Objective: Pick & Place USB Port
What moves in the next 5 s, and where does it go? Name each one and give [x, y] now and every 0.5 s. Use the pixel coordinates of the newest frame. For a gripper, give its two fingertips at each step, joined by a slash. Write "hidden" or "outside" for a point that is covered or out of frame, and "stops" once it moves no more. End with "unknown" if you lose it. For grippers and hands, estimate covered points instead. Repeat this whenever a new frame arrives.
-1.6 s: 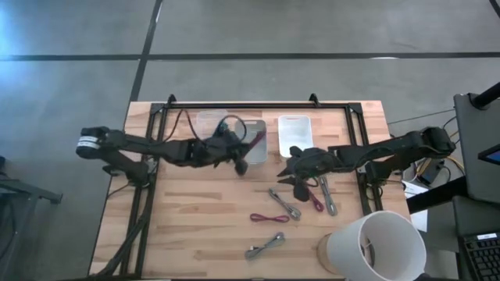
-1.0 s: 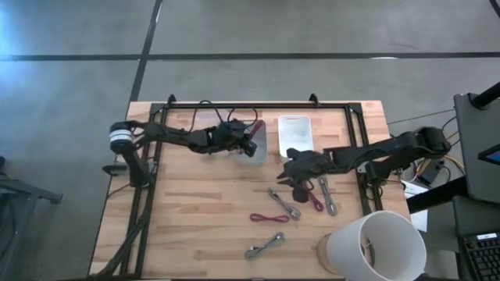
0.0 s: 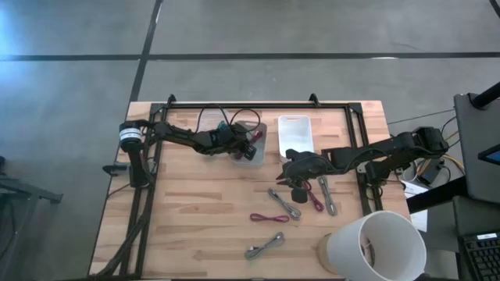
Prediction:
magenta bundled cable: [270, 218] [270, 218] [270, 218] [270, 218] [270, 218] [270, 217] [266, 213] [261, 180] [250, 147] [246, 142] [245, 145]
robot's left gripper: [248, 140]/[250, 142] [251, 132]/[254, 135] [241, 125]/[243, 129] [237, 118]/[239, 122] [237, 118]/[239, 122] [236, 120]/[238, 124] [234, 124]/[236, 128] [233, 124]/[235, 128] [227, 117]/[229, 121] [224, 118]/[226, 122] [223, 119]/[226, 123]
robot's right gripper: [277, 184]/[277, 180] [272, 183]/[272, 180] [273, 199]/[272, 195] [269, 223]/[268, 217] [268, 223]/[268, 217] [270, 221]/[270, 217] [266, 216]/[266, 216] [261, 184]/[261, 183] [254, 146]/[254, 146] [247, 138]/[248, 138] [248, 144]/[249, 144]

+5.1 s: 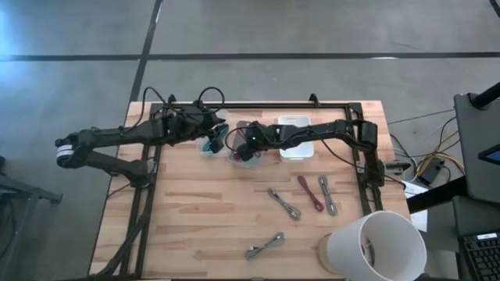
magenta bundled cable: [311, 194] [311, 194] [311, 194] [311, 194] [311, 194] [311, 194] [292, 189] [272, 169] [253, 153] [249, 151] [249, 150]
robot's left gripper: [223, 119]/[226, 123] [223, 119]/[226, 123] [222, 121]/[225, 125] [222, 124]/[224, 128] [224, 137]/[226, 141] [226, 137]/[227, 141] [226, 137]/[227, 141] [233, 147]/[234, 151] [233, 149]/[233, 154] [247, 150]/[248, 157] [250, 151]/[250, 161]
robot's right gripper: [248, 144]/[249, 143] [247, 143]/[250, 141] [263, 160]/[265, 156] [287, 179]/[290, 176] [306, 188]/[309, 186] [306, 189]/[308, 188] [288, 187]/[289, 186] [265, 166]/[265, 165] [251, 151]/[251, 151] stops

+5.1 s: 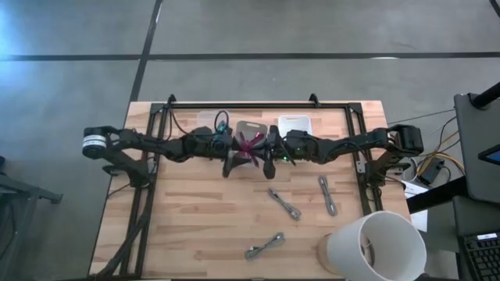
robot's left gripper: [250, 149]/[251, 159] [253, 148]/[253, 156] [253, 153]/[253, 154] [252, 155]/[252, 155] [247, 143]/[248, 144] [254, 147]/[254, 147] [252, 149]/[253, 151] [253, 145]/[254, 148] [250, 132]/[252, 136] [243, 137]/[244, 141] [245, 150]/[245, 154]
robot's right gripper: [248, 150]/[248, 150] [248, 149]/[248, 149] [249, 152]/[249, 149] [251, 155]/[252, 149] [260, 155]/[263, 148] [260, 157]/[262, 150] [260, 157]/[263, 150] [261, 162]/[263, 155] [270, 186]/[272, 179] [275, 190]/[278, 183] [277, 192]/[280, 186]

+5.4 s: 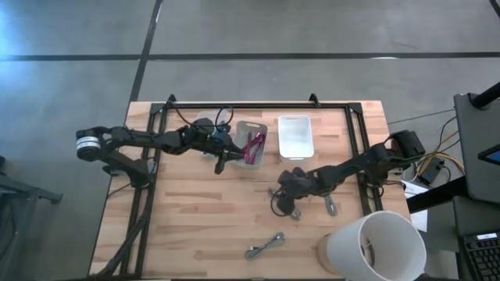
gray bundled cable: [285, 205] [284, 203] [289, 181] [296, 154] [300, 132] [298, 135] [294, 138] stops
robot's right gripper: [276, 196]/[279, 190] [276, 196]/[278, 192] [276, 194]/[276, 194] [288, 144]/[288, 144] [299, 123]/[299, 123] [295, 127]/[295, 127] [290, 132]/[290, 132] stops

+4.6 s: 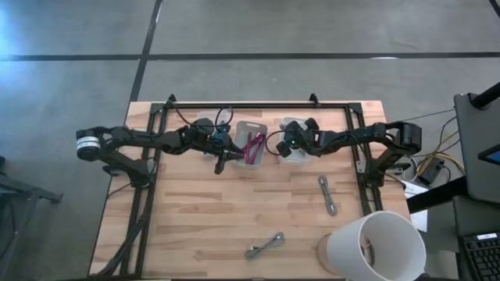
robot's right gripper: [288, 132]/[288, 132] [291, 129]/[291, 129] [286, 131]/[287, 130] [286, 130]/[286, 130] [285, 132]/[285, 132] [289, 130]/[289, 130] [288, 132]/[290, 131] [285, 134]/[287, 132] [307, 166]/[310, 164] [317, 185]/[320, 184] [324, 193]/[328, 191]

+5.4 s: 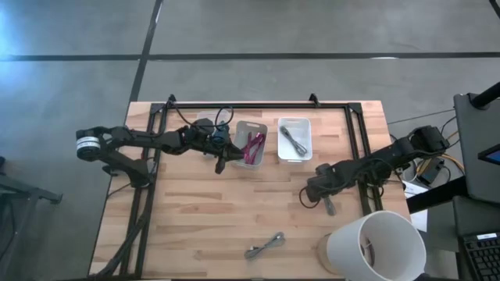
gray bundled cable: [326, 195] [309, 183] [301, 144] [297, 138] [292, 141] stops
robot's right gripper: [324, 193]/[327, 192] [306, 181]/[306, 181] [296, 141]/[297, 141] [293, 132]/[293, 132] [291, 140]/[291, 140] [290, 140]/[292, 139] [281, 141]/[285, 137] [265, 161]/[267, 156] [272, 212]/[271, 207] [273, 240]/[271, 235] [272, 246]/[270, 238]

